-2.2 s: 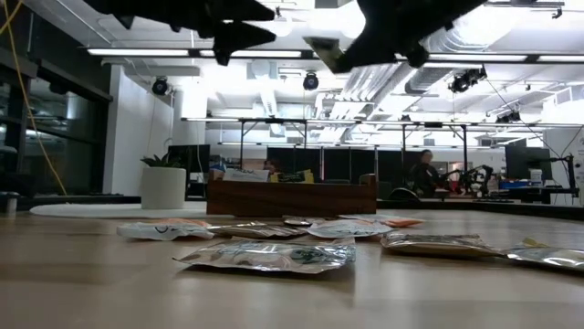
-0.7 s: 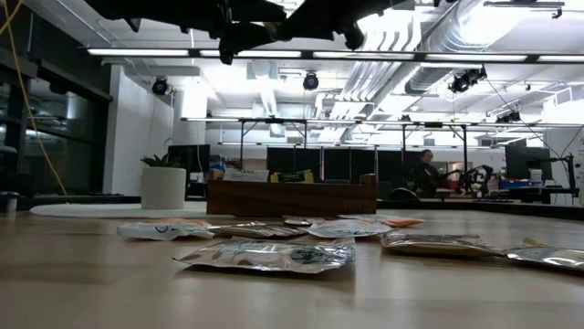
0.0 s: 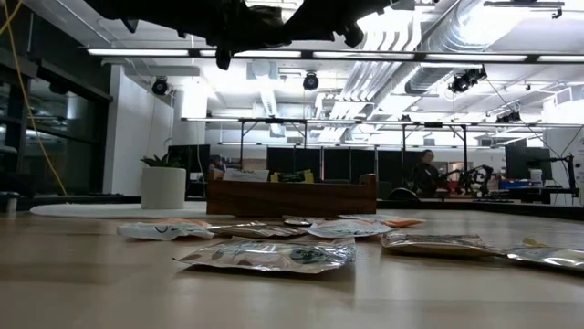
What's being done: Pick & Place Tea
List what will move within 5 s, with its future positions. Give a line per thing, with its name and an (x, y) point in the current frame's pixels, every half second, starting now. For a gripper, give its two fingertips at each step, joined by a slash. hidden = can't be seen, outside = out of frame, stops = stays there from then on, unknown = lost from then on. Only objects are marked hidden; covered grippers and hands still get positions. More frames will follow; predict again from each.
yellow-green tea packet: (261, 24) (262, 31) (261, 32) (259, 33) (257, 36) (255, 36) (255, 36) (255, 36) (260, 38) (267, 41) (301, 98)
robot's left gripper: (281, 39)/(281, 38) (280, 35)/(280, 35) (274, 41)/(274, 41) (273, 43)/(273, 43) (269, 46)/(269, 46) (267, 48)/(267, 48) (267, 48)/(267, 48) (267, 47)/(267, 47) (266, 49)/(266, 49) (268, 63)/(262, 48) (266, 77)/(262, 60)
robot's right gripper: (278, 35)/(280, 36) (294, 9)/(296, 20) outside outside/(293, 8) (279, 6)/(272, 23) (270, 7)/(263, 24) (268, 7)/(261, 24) (267, 23)/(264, 29) (266, 29)/(265, 29) (278, 39)/(278, 39) (309, 92)/(309, 92)

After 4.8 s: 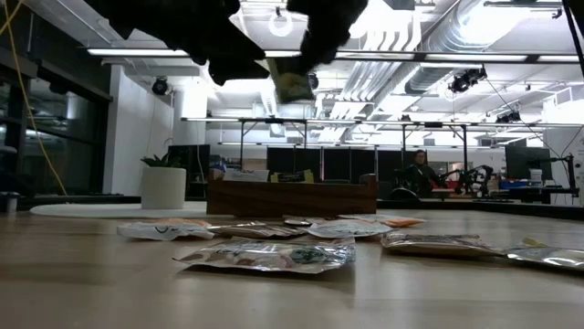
yellow-green tea packet: (291, 80) (298, 120) (296, 144) (296, 159) (295, 171) (295, 178) (295, 183) stops
robot's left gripper: (268, 73)/(264, 54) (265, 79)/(262, 62) (255, 76)/(252, 60) (233, 55)/(230, 41) (227, 42)/(223, 29) (224, 40)/(220, 26) (224, 38)/(219, 22) (228, 45)/(219, 26) (221, 33)/(214, 6) (216, 21)/outside (216, 27)/outside
robot's right gripper: (300, 73)/(300, 73) (304, 112)/(304, 112) (303, 141)/(303, 141) (303, 152)/(303, 152) (302, 171)/(302, 171) (300, 165)/(302, 170) (314, 129)/(317, 141) (410, 89)/(402, 106) (512, 130)/(491, 155) (533, 152)/(504, 179) (572, 203)/(520, 242)

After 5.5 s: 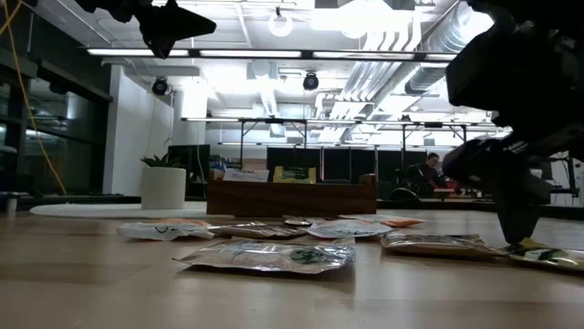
yellow-green tea packet: (549, 256) (547, 256) (547, 257) (546, 256) (545, 256) (538, 253) (525, 245) (534, 242) (444, 147) (379, 140) (326, 161)
brown foil tea packet: (442, 245) (433, 245) (433, 245) (433, 245) (433, 245) (433, 245) (425, 238) (431, 243) stops
robot's left gripper: (215, 24)/outside (214, 22)/outside (211, 26)/outside (208, 30)/outside (208, 29)/outside (208, 30)/outside (208, 29)/outside (206, 31)/outside stops
robot's right gripper: outside/(511, 254) (561, 277)/(489, 268) outside/(510, 272) outside/(522, 285) outside/(522, 286) (571, 297)/(526, 286) (550, 292)/(547, 292) (522, 244)/(522, 244) (439, 134)/(439, 134) (326, 92)/(326, 92) (296, 144)/(296, 144)

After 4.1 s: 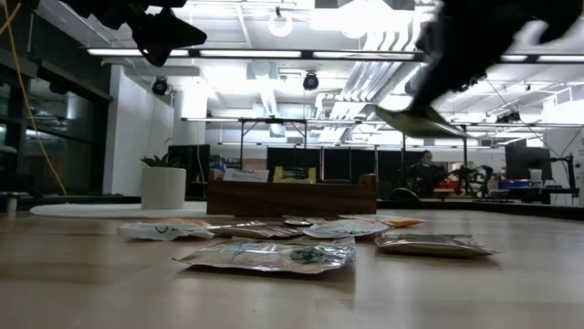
yellow-green tea packet: (422, 123) (368, 144) (315, 165) (293, 175) (292, 174) (292, 171) (291, 168) (291, 168) (298, 178) (293, 177) (291, 180)
robot's right gripper: (409, 112)/(409, 112) (316, 102)/(316, 102) (296, 152)/(296, 152) (293, 159)/(293, 159) (293, 172)/(293, 172) (292, 179)/(292, 179) (292, 161)/(292, 161) (291, 152)/(291, 152) (302, 165)/(302, 165) (294, 162)/(294, 162) (292, 165)/(295, 161)

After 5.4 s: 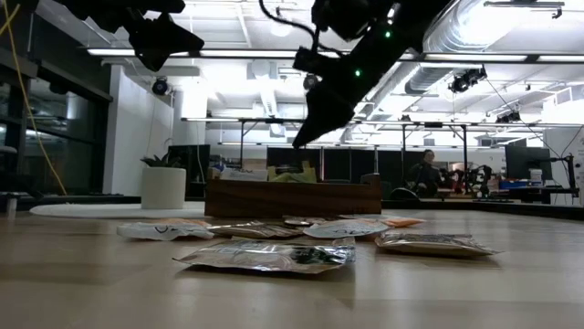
robot's right gripper: (294, 146)/(297, 144) (295, 162)/(295, 162) (294, 167)/(294, 167) (293, 182)/(293, 182) (296, 184)/(296, 184) (288, 166)/(288, 166) (336, 151)/(336, 151) (355, 164)/(345, 169) (372, 199)/(360, 198) (362, 195)/(353, 196) (368, 204)/(355, 206)

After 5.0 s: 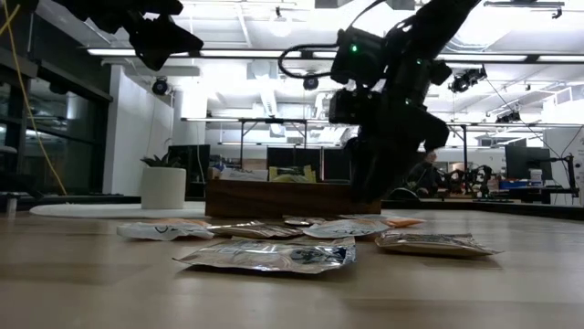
orange tea packet: (383, 221) (383, 222) (383, 222) (383, 223) (383, 223) (376, 223) (371, 223) (372, 223) (374, 224) (377, 224) (387, 223)
white tea packet: (345, 228) (345, 228) (345, 228) (345, 228) (345, 228) (344, 228) (343, 228) (336, 229) (325, 229) (313, 229) (313, 229)
robot's left gripper: (202, 41)/(182, 6) (200, 45)/(180, 10) (200, 45)/(180, 11) (198, 45)/(177, 11) (194, 48)/(170, 14) (191, 46)/(165, 10) stops
robot's right gripper: (368, 204)/(355, 206) (364, 217)/(353, 215) (359, 214)/(349, 211) (343, 171)/(350, 181) (354, 192)/(374, 204) (365, 234)/(390, 240) (372, 244)/(392, 247) (378, 246)/(396, 248) (389, 248)/(395, 249) (389, 230)/(389, 230) (378, 207)/(380, 208)

